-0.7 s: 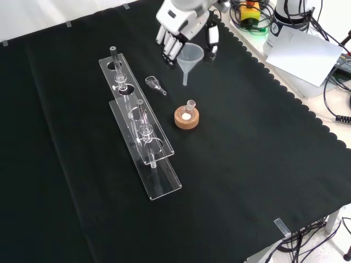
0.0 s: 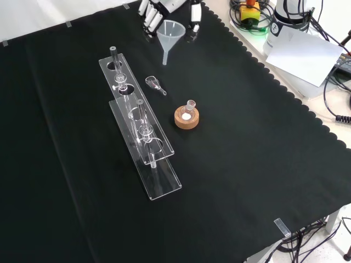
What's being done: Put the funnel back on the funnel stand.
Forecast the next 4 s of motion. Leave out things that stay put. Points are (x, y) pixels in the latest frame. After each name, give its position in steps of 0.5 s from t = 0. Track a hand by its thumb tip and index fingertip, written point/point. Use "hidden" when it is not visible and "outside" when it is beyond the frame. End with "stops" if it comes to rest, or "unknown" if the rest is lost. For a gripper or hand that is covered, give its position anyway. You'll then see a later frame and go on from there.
translucent plastic funnel: (170, 37) (155, 31) (141, 27) (132, 28) (125, 31) (117, 33) (116, 37) (117, 44) (112, 55)
white five-fingered robot hand: (190, 41)/(151, 42) (175, 36)/(134, 33) (161, 32)/(119, 27) (152, 34)/(111, 29) (145, 38)/(103, 32) (136, 40)/(96, 34) (135, 44)/(95, 39) (135, 51)/(96, 48) (134, 54)/(88, 52)

